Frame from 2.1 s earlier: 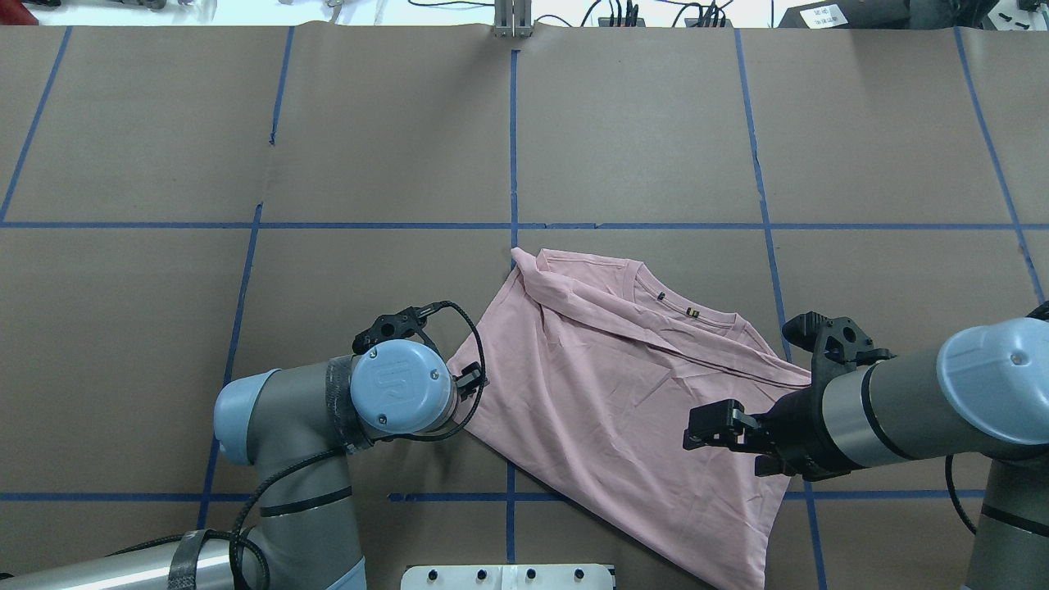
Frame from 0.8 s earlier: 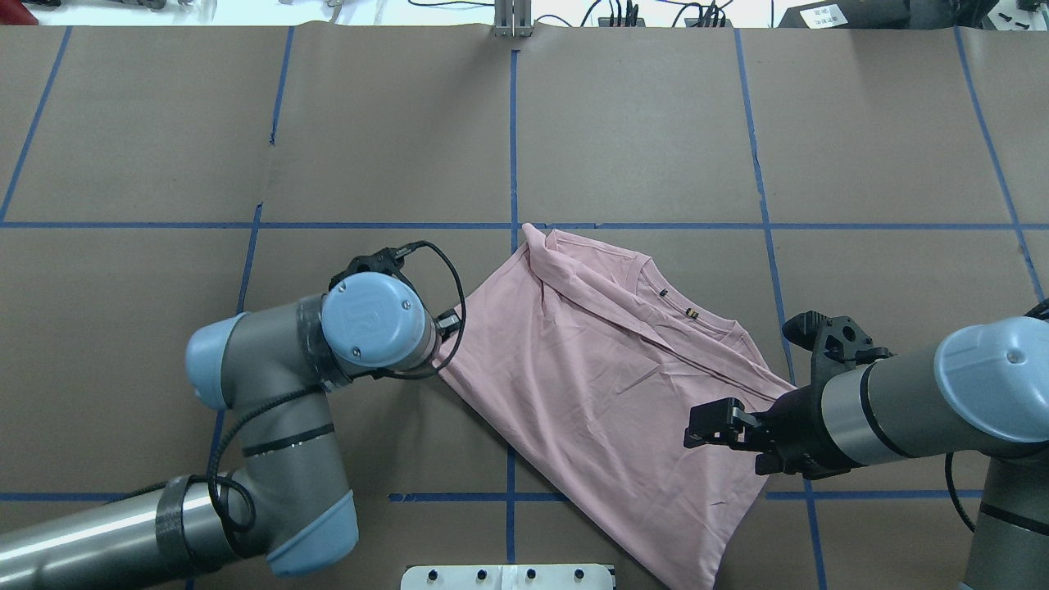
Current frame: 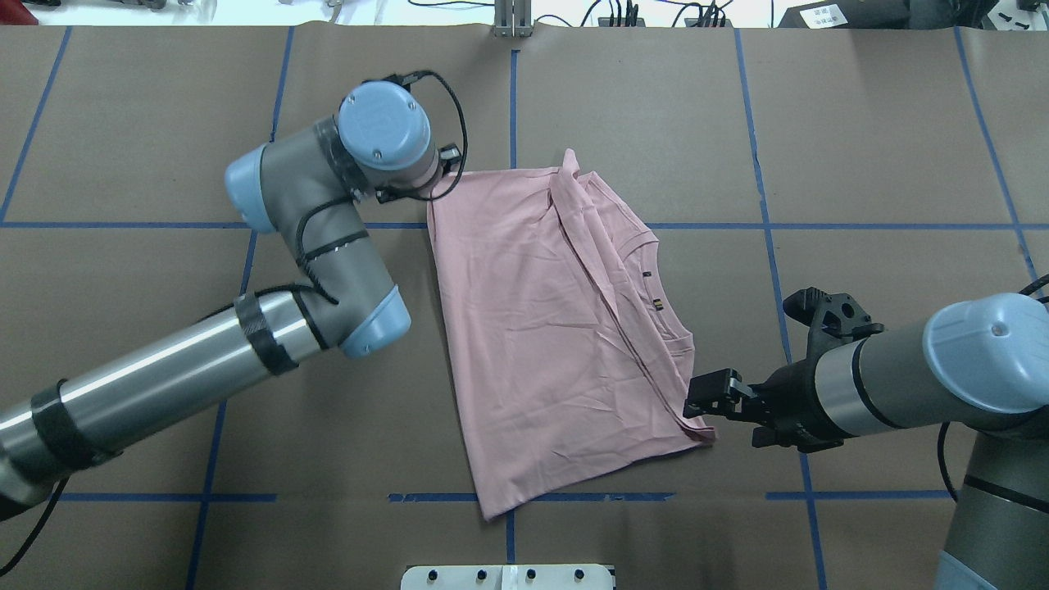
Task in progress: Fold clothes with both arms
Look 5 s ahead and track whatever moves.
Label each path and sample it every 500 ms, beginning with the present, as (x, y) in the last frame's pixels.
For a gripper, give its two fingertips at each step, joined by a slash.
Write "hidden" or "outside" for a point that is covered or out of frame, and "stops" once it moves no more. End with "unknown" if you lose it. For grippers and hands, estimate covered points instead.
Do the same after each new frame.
pink shirt: (557, 329) (529, 289) (523, 284) stops
robot's left gripper: (426, 186)/(426, 186) (429, 131)/(429, 131) (421, 130)/(440, 123) (388, 177)/(443, 154) (379, 336)/(431, 299) (400, 461)/(450, 417) (399, 463)/(447, 418) (400, 456)/(442, 416) (415, 446)/(436, 426) (425, 430)/(427, 429) (425, 418)/(426, 416)
robot's right gripper: (688, 411)/(751, 438) (668, 388)/(729, 414) (664, 375)/(724, 402) (672, 361)/(732, 388) (675, 355)/(735, 383) (677, 352)/(736, 380) (678, 350)/(737, 378) (679, 349)/(738, 377) (681, 350)/(740, 378) (683, 351)/(742, 379) (663, 358)/(723, 385)

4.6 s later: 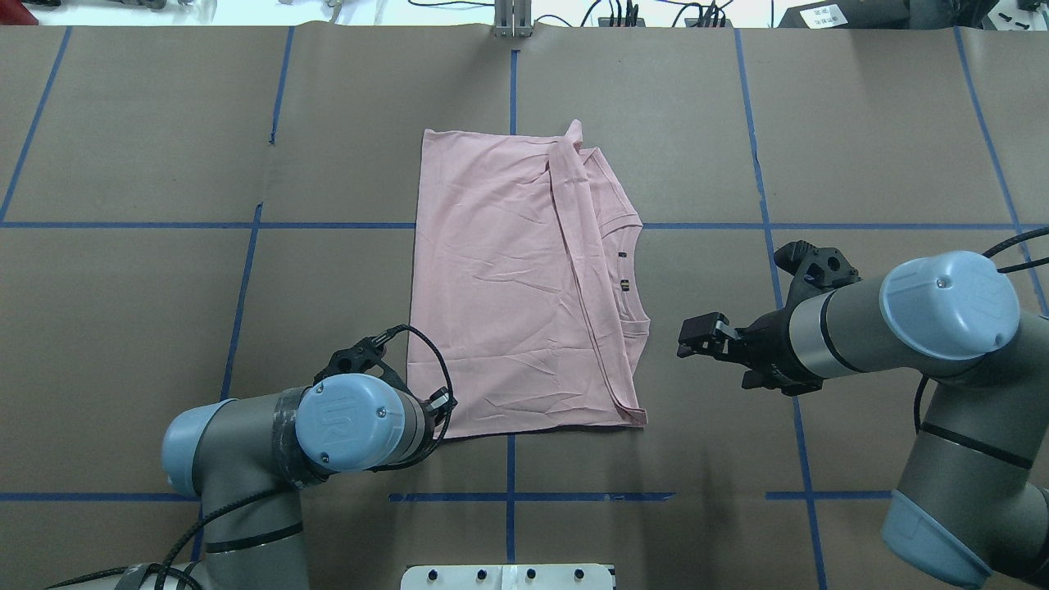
robot's left gripper: (425, 429)/(427, 428) (424, 416)/(426, 415) (421, 406)/(423, 405) stops
robot's right gripper: (682, 351)/(742, 379) (653, 358)/(713, 385) (600, 383)/(659, 410) (582, 378)/(639, 405) (578, 366)/(633, 394) (583, 371)/(638, 399) (582, 380)/(637, 407) (582, 382)/(637, 410) (584, 388)/(630, 411) (590, 397)/(614, 409) (597, 399)/(600, 401)

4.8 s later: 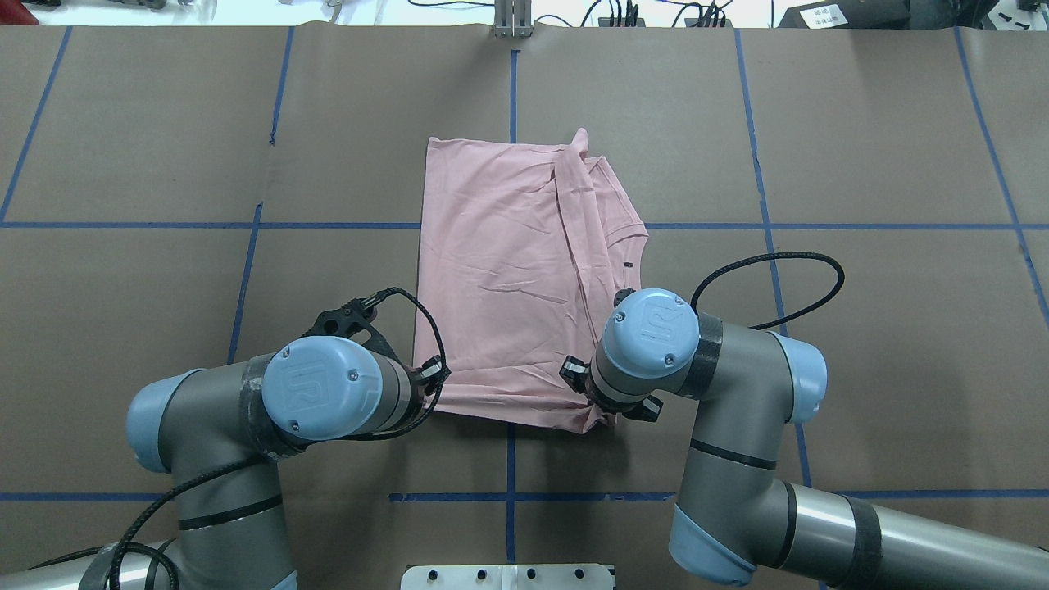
pink shirt: (523, 285) (523, 288) (520, 308) (516, 330) (514, 345) (518, 314) (524, 300) (521, 265) stops
robot's left gripper: (419, 398)/(421, 397) (423, 403)/(424, 402) (413, 459)/(415, 458) (397, 509)/(399, 508) (400, 467)/(402, 466) (416, 392)/(418, 391) (416, 336)/(418, 335) (382, 182)/(399, 172) (333, 156)/(387, 125) (293, 140)/(351, 110) (119, 91)/(185, 77)
robot's right gripper: (600, 401)/(603, 403) (591, 397)/(594, 399) (594, 417)/(597, 419) (591, 452)/(595, 454) (602, 399)/(606, 400) (585, 338)/(588, 339) (575, 291)/(578, 293) (554, 176)/(570, 186) (571, 118)/(618, 148) (640, 75)/(693, 100) (810, 82)/(873, 89)

